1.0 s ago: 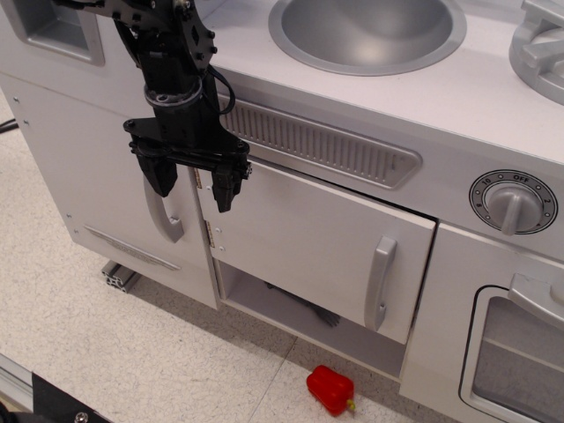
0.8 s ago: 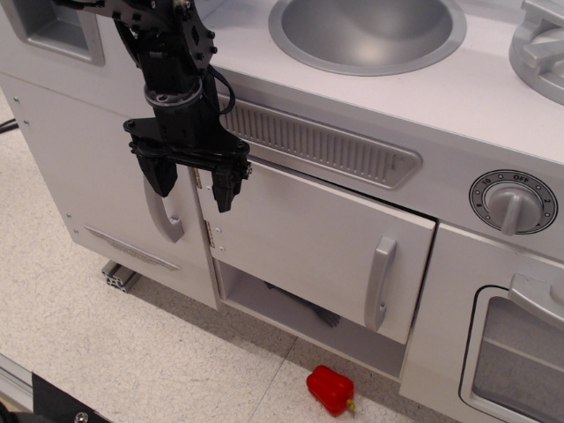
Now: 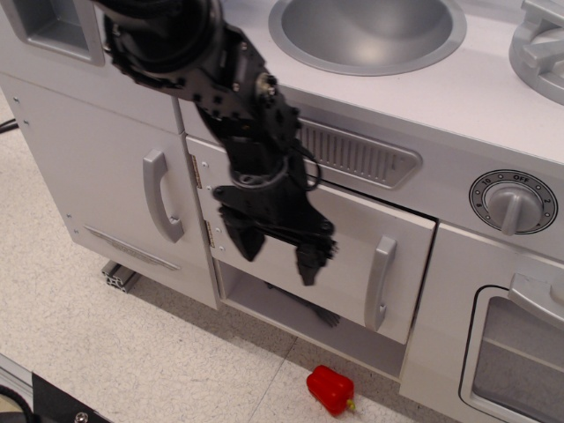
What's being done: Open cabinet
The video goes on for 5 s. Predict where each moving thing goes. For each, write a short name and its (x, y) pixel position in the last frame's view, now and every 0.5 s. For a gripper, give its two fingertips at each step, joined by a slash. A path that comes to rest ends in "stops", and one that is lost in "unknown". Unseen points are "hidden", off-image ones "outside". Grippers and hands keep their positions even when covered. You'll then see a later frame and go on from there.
white cabinet door: (310, 241) (310, 241) (310, 241) (310, 241) (296, 256) (287, 263) (287, 263) (287, 264) (285, 265) (235, 281) (132, 295)
black gripper: (250, 260)/(308, 284) (300, 278)/(359, 300) (348, 286)/(407, 306) (361, 286)/(392, 297) (336, 315)/(360, 325) (284, 311)/(326, 331) (264, 247)/(329, 267) (310, 248)/(372, 273) (335, 249)/(390, 279) (274, 268)/(327, 306) (199, 263)/(249, 297)

